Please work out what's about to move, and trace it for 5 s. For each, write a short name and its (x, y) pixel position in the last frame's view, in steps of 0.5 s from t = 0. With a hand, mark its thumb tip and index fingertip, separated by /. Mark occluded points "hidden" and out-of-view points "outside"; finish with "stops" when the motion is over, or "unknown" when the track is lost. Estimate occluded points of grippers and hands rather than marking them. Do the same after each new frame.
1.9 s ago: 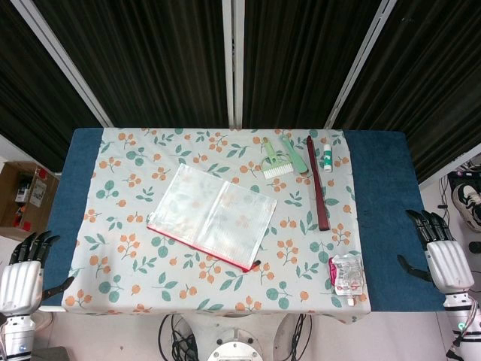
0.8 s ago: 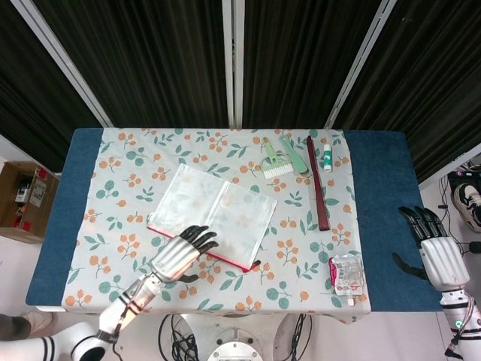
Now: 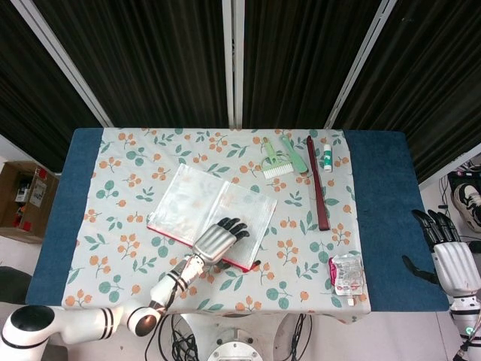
clear pouch with red zipper: (213, 215) (206, 191) (206, 191) (206, 191) (205, 191) (205, 191) (205, 190) (204, 189) (200, 187) (194, 186) (192, 187)
left robot hand: (229, 265)/(249, 235) (230, 233)/(241, 200) (237, 242)/(243, 226) (247, 244)/(251, 233) (250, 243)/(253, 236) (253, 242)/(254, 235) (254, 240)/(254, 233) (248, 234)/(248, 228) (229, 223)/(227, 219) (211, 218)/(208, 214) (205, 216)/(202, 213)
right robot hand: (403, 256)/(412, 211) (408, 258)/(418, 212) (400, 257)/(409, 211) (400, 256)/(409, 211) (403, 256)/(412, 210) (404, 256)/(413, 210) (404, 256)/(414, 210) (398, 253)/(407, 207) (366, 244)/(364, 197) (305, 231)/(286, 193) (249, 221)/(228, 197)

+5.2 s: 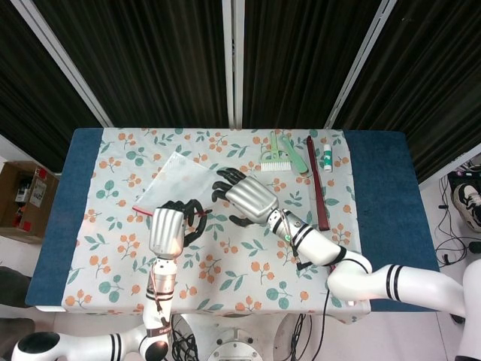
clear pouch with red zipper: (192, 188) (193, 188) (192, 188) (191, 189) (192, 188) (196, 189) (201, 190) (209, 191) (216, 196) (221, 203) (225, 208)
left robot hand: (205, 216)/(202, 212) (205, 215)/(202, 211) (204, 215)/(201, 211) (198, 214)/(194, 210) (190, 211)/(187, 208) (188, 211)/(185, 208) (188, 214)/(185, 211) (187, 217)/(184, 215) (184, 220)/(182, 217) (175, 216)/(174, 213) (167, 214)/(165, 211)
right robot hand: (230, 217)/(213, 200) (216, 214)/(207, 206) (207, 214)/(203, 209) (201, 209)/(198, 206) (201, 204)/(198, 200) (202, 201)/(199, 198) (205, 200)/(203, 197) (211, 201)/(209, 198) (219, 213)/(217, 210) (227, 227)/(224, 223) (239, 234)/(237, 230)

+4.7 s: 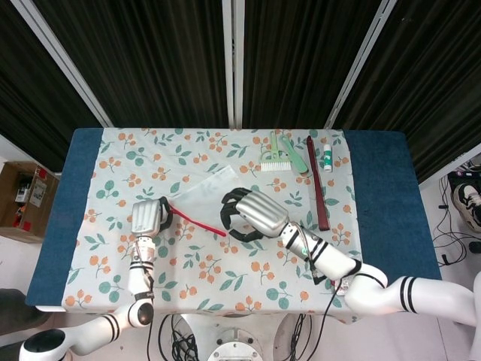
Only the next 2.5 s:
clear pouch with red zipper: (222, 205) (227, 210) (232, 216) (241, 224) (246, 232) (247, 233)
left robot hand: (171, 213)/(169, 210) (164, 215)/(162, 212) (159, 217)/(157, 214) (158, 218)/(150, 185) (134, 223)/(123, 182) (91, 248)/(76, 208)
right robot hand: (230, 232)/(228, 228) (246, 235)/(243, 232) (258, 241)/(255, 237) (266, 261)/(251, 250) (299, 263)/(279, 223) (370, 249)/(372, 203)

